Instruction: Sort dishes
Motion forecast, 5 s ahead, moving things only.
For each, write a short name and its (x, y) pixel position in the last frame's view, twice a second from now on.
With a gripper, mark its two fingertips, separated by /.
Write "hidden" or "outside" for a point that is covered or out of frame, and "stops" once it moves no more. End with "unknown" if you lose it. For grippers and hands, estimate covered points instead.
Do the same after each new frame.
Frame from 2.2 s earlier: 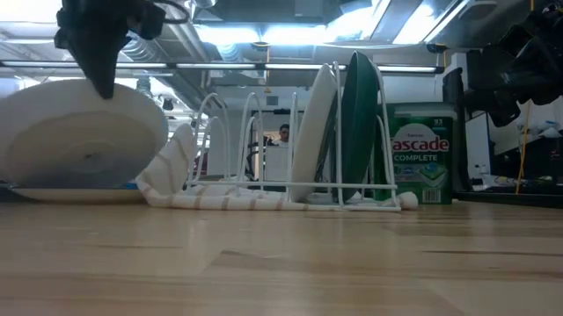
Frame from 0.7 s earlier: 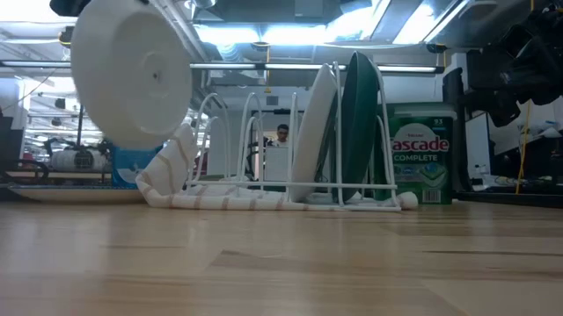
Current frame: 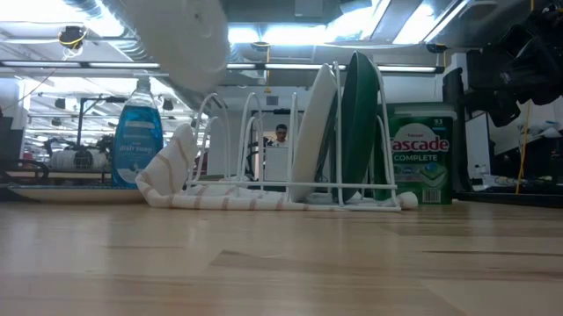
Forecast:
white deep plate: (174, 20) (219, 2) (264, 16) (264, 53) (268, 97) (272, 127) (277, 134) stops
robot's left gripper: outside outside outside outside (283, 29)/(283, 29) (281, 59)/(282, 58) (278, 62)/(284, 56) (273, 34)/(280, 24) (145, 77)/(150, 70) (84, 111)/(88, 108) (64, 158)/(69, 161)

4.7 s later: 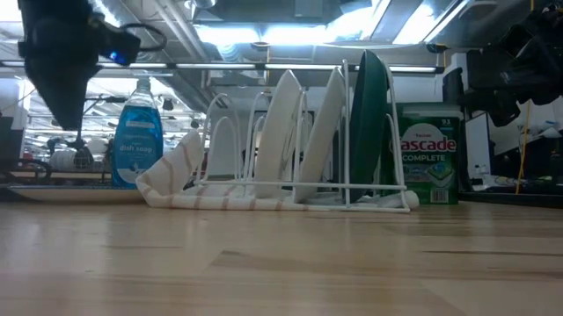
large cream plate: (82, 193) (82, 193) (82, 193) (82, 193) (83, 194) (86, 194) (88, 190) (89, 183) (82, 167) (71, 155) (76, 140)
robot's left gripper: (72, 130)/(77, 129) (59, 170)/(62, 175) (70, 173)/(73, 180) (92, 177)/(93, 186) (99, 185)/(98, 200) (103, 188)/(102, 206) (109, 199)/(109, 201) (111, 186)/(112, 186) (115, 147)/(116, 147) (114, 124)/(114, 124) (122, 95)/(122, 95)

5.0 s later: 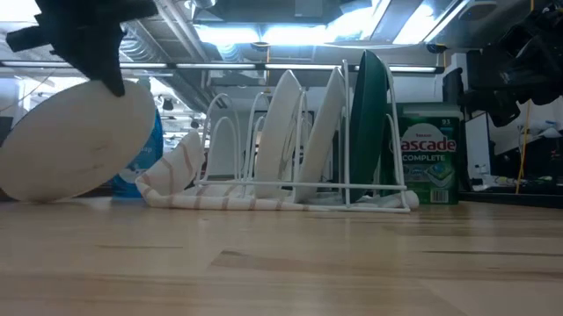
large cream plate: (76, 140) (105, 122) (132, 103) (149, 77) (135, 84) (144, 51) (168, 39) (191, 53) (215, 68) (226, 106) (234, 131)
white flat plate: (320, 134) (320, 134) (322, 135) (333, 136) stops
robot's left gripper: (122, 95)/(122, 95) (130, 67)/(130, 67) (157, 29)/(157, 29) (168, 7)/(168, 7) (155, 16)/(155, 16) outside outside outside (213, 8)/(213, 8) (231, 48)/(231, 48) (248, 79)/(248, 79)

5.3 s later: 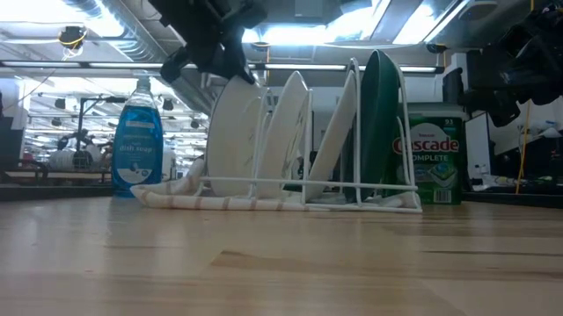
robot's left gripper: (249, 84)/(251, 83) (244, 87)/(255, 81) (243, 86)/(256, 80) (238, 58)/(249, 49) outside (159, 37)/(162, 28) (145, 62)/(149, 55) (129, 22)/(126, 10) (128, 8)/outside (134, 42)/(127, 33) (138, 71)/(133, 66)

